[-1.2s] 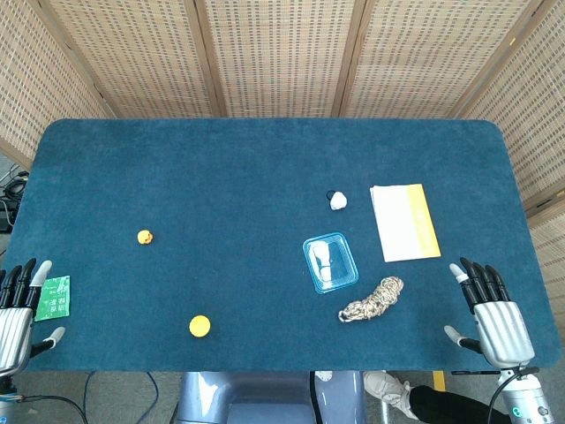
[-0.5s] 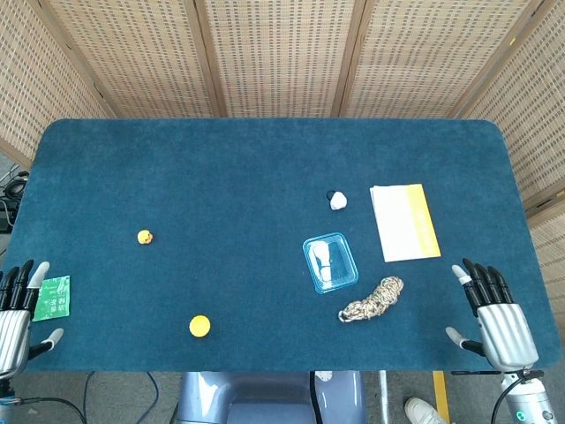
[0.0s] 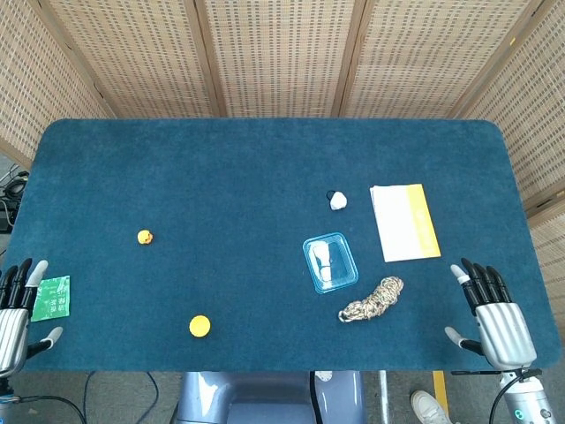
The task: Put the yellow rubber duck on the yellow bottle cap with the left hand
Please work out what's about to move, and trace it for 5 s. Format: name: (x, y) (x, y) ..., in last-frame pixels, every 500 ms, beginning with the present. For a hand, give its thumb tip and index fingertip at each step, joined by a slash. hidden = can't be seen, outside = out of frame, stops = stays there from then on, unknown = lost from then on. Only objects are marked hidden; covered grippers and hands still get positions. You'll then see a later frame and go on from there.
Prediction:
yellow rubber duck: (145, 237) (145, 237) (145, 237) (145, 237) (145, 237) (145, 237) (144, 238) (144, 240) (146, 239) (159, 248) (179, 284)
left robot hand: (60, 329)/(45, 261) (67, 313)/(53, 246) (92, 271)/(94, 224) (111, 251)/(115, 221) (126, 247)/(132, 221) (136, 248)/(141, 223) (142, 249)/(146, 227) (144, 250)/(147, 232) (145, 248)/(149, 231) (157, 258)/(164, 240) (174, 293)/(186, 275)
right robot hand: (446, 329)/(452, 266) (447, 328)/(454, 265) (447, 327)/(454, 264) (448, 325)/(455, 262) (448, 324)/(455, 262) (448, 323)/(456, 261) (448, 322)/(456, 260) (448, 322)/(456, 260) (449, 322)/(457, 260) (450, 322)/(459, 259) (452, 322)/(461, 258)

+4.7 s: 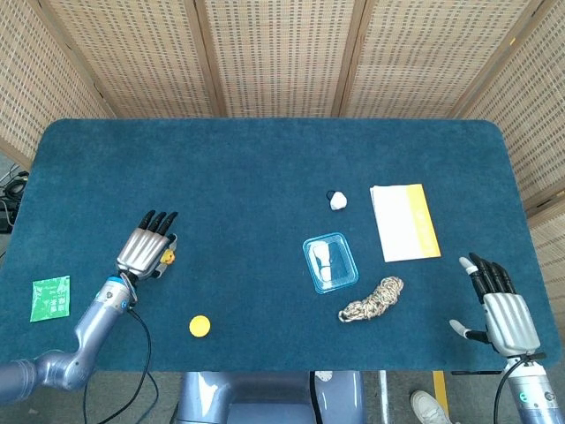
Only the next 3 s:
yellow rubber duck: (167, 256) (186, 303) (195, 318) (200, 325) stops
left robot hand: (164, 266)/(173, 247) (180, 312)/(195, 294) (187, 327)/(204, 309) (191, 335)/(210, 317) (192, 333)/(220, 303) (139, 309)/(153, 258) (86, 314)/(82, 257)
right robot hand: (451, 322)/(461, 259) (452, 322)/(462, 258) (453, 321)/(464, 258) (454, 320)/(466, 257) (455, 320)/(466, 257) (449, 323)/(458, 260) (443, 325)/(448, 263)

